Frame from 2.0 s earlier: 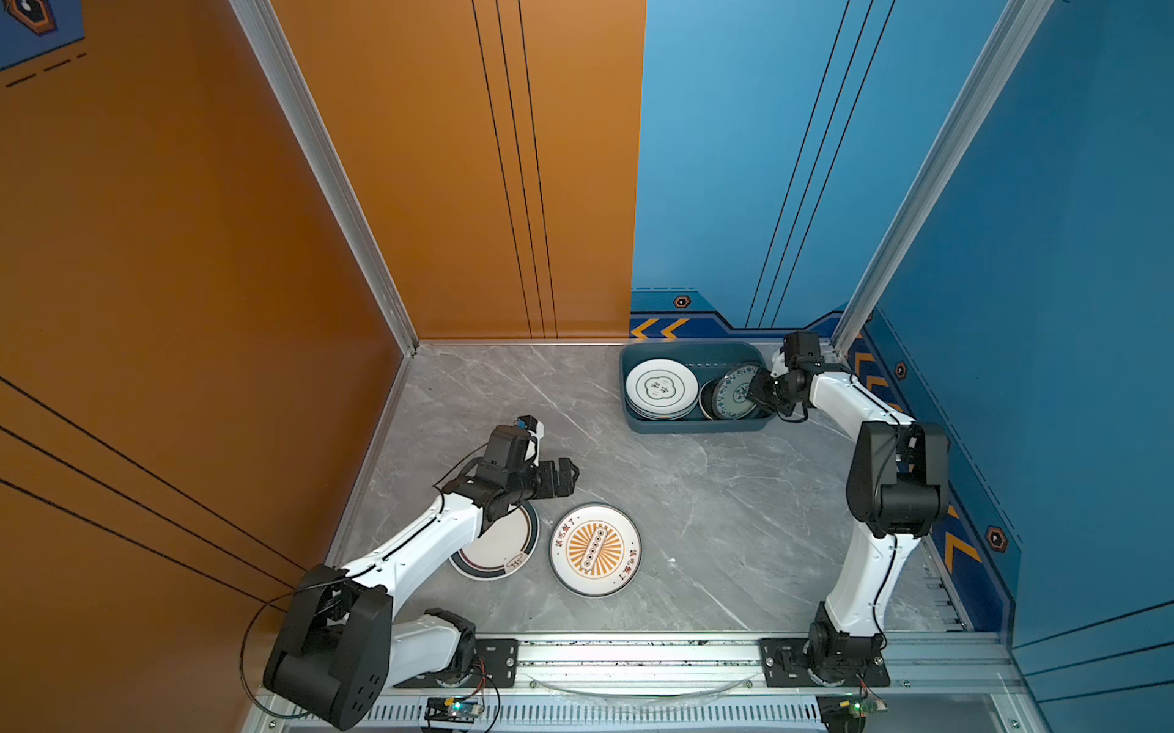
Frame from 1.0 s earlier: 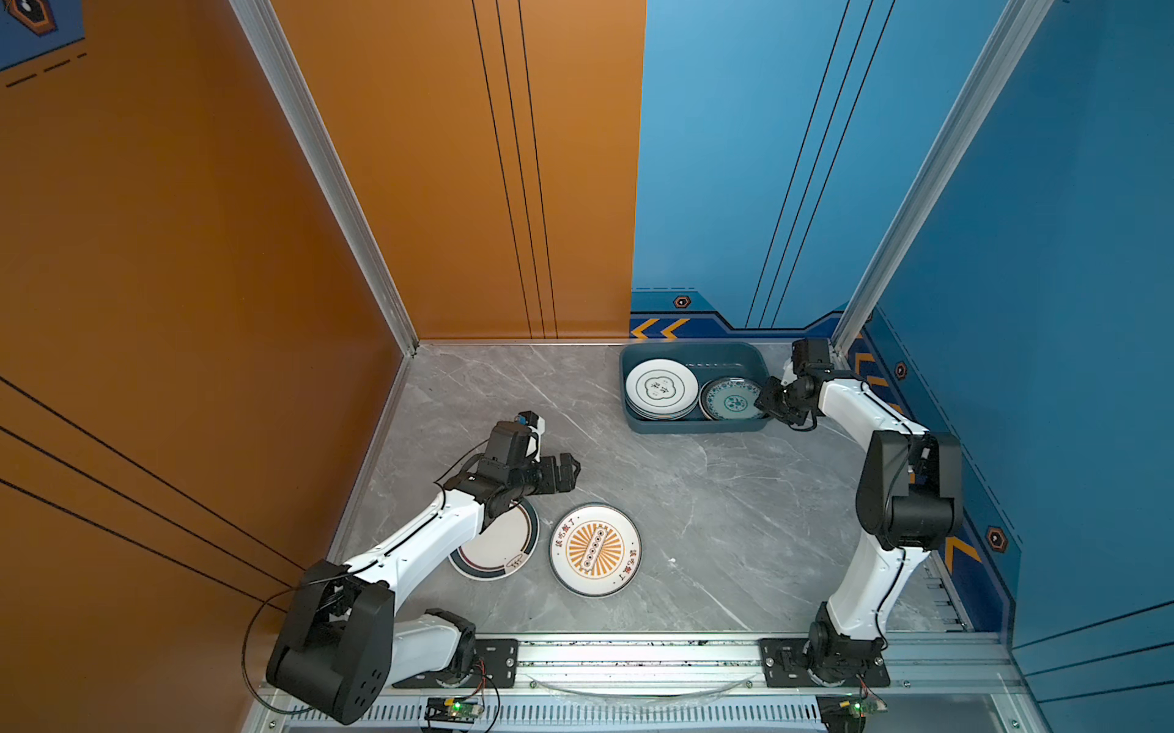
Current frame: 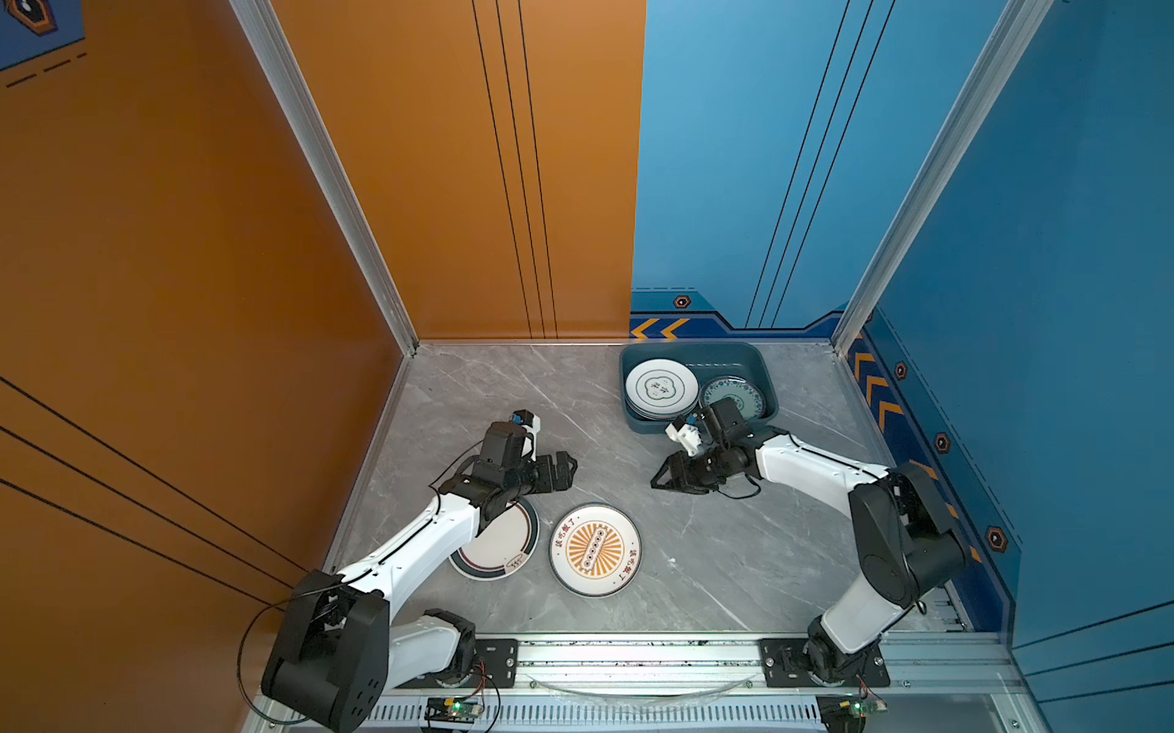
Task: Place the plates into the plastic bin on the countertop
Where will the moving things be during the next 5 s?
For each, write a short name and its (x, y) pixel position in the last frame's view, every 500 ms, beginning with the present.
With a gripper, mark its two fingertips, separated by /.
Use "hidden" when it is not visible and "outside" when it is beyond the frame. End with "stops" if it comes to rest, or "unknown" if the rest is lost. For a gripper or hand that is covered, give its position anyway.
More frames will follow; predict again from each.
orange sunburst plate: (594, 548) (594, 548) (593, 549) (600, 536) (627, 493) (632, 470) (632, 460) (633, 455) (631, 454) (635, 442) (668, 401)
robot's left gripper: (536, 468)/(575, 465) (537, 466)/(576, 463) (538, 466)/(577, 462) (540, 465)/(579, 461) (566, 463)/(596, 459) (596, 458)/(607, 455) (601, 453)/(603, 452) (604, 449)/(606, 448) (600, 446)/(603, 444) (601, 455)/(614, 451) (580, 454)/(602, 452)
robot's right gripper: (652, 486)/(666, 488) (629, 519)/(640, 519) (624, 534)/(629, 534) (627, 530)/(628, 530) (663, 485)/(664, 485) (667, 464)/(668, 465) (666, 455)/(666, 456) (653, 450)/(658, 454) (645, 447)/(647, 449) (652, 441)/(653, 442) (689, 386)/(691, 388)

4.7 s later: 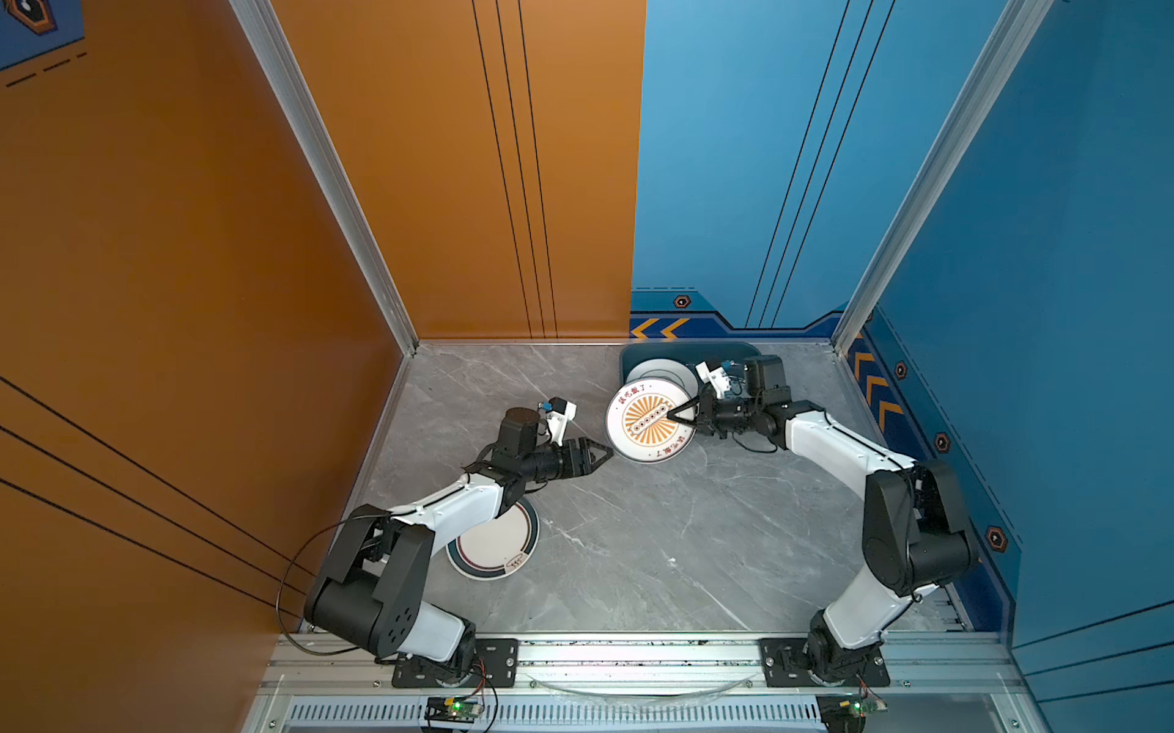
orange sunburst plate: (651, 418) (682, 387) (682, 388) (676, 385) (670, 386) stops
robot's left gripper: (594, 457)/(612, 453) (559, 450)/(584, 446) (540, 452)/(566, 446) (539, 453)/(566, 447) (539, 454)/(565, 447) (539, 454)/(565, 448) (539, 454)/(565, 447) (500, 446)/(527, 436) (478, 455)/(506, 440) stops
robot's right gripper: (669, 416)/(670, 418) (700, 387)/(702, 389) (699, 388)/(701, 390) (692, 383)/(695, 386) (685, 387)/(696, 394) (683, 386)/(700, 392) (690, 386)/(708, 391) (637, 384)/(653, 386) (555, 466)/(569, 467) (534, 506)/(548, 507) (527, 513)/(536, 514)

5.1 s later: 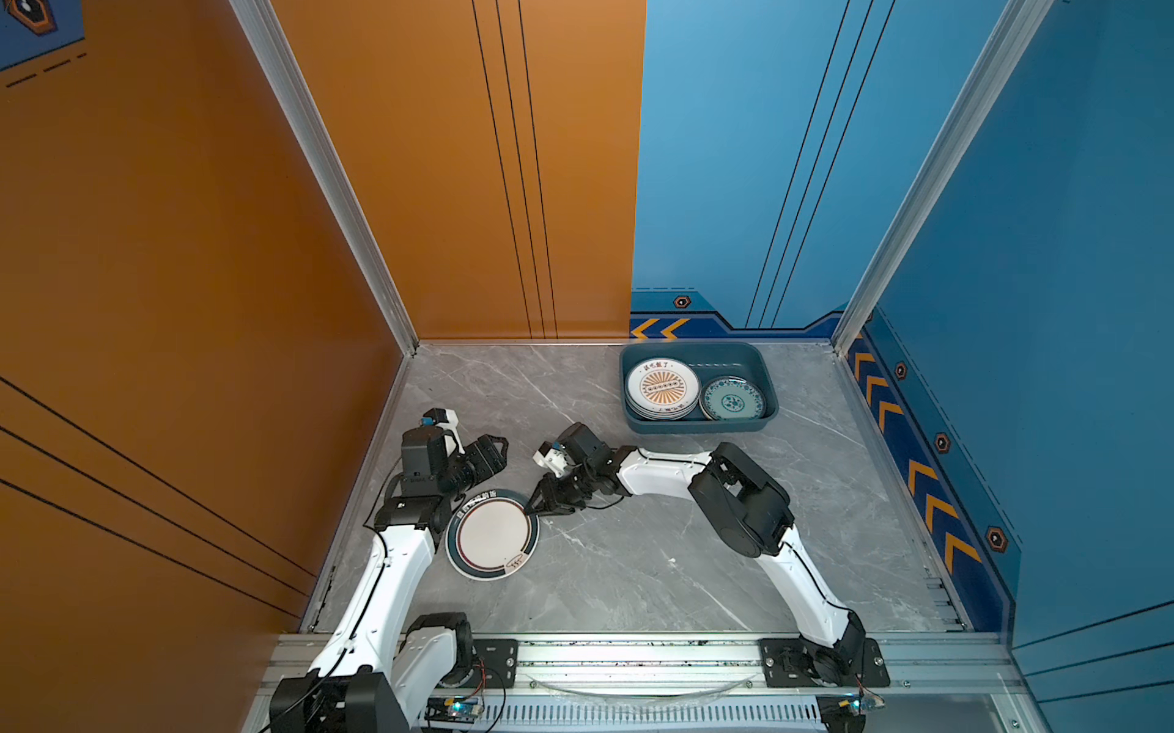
white plate with dark green rim: (492, 535) (515, 520) (546, 496) (590, 458) (604, 450) (616, 445) (621, 439) (632, 437) (669, 402) (686, 386) (680, 381)
robot's left gripper: (479, 457)/(505, 442) (480, 456)/(506, 440) (489, 461)/(513, 446) (545, 464)/(566, 455) (571, 454)/(577, 451) (580, 441)/(581, 440) (590, 436)/(591, 435) (592, 444)/(604, 438) (574, 448)/(596, 442) (550, 455)/(575, 450) (549, 455)/(574, 449)
robot's right gripper: (526, 514)/(534, 515) (529, 516)/(530, 516) (582, 484)/(583, 484) (625, 452)/(626, 453) (640, 448)/(641, 448) (641, 444)/(645, 447) (631, 437)/(632, 439) (637, 439)/(639, 441) (687, 393)/(690, 395) (696, 386)/(699, 388) (690, 380)/(693, 383)

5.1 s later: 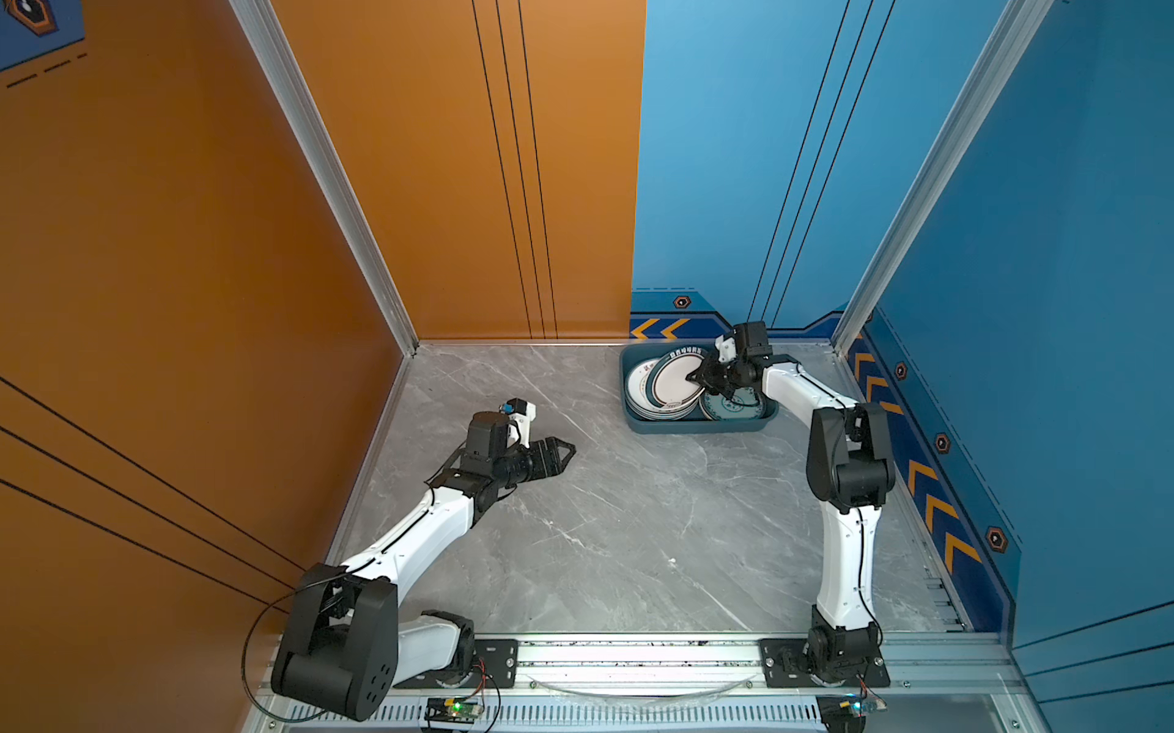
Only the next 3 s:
robot's left gripper: (549, 455)/(574, 449) (548, 455)/(573, 449) (548, 454)/(573, 448) (546, 455)/(571, 449) (524, 451)/(552, 444) (461, 452)/(499, 444) (449, 451)/(490, 444)
robot's right gripper: (688, 379)/(691, 381) (685, 382)/(694, 389) (683, 381)/(699, 388) (688, 381)/(706, 387) (707, 370)/(727, 375) (767, 415)/(799, 420) (776, 443)/(812, 450)

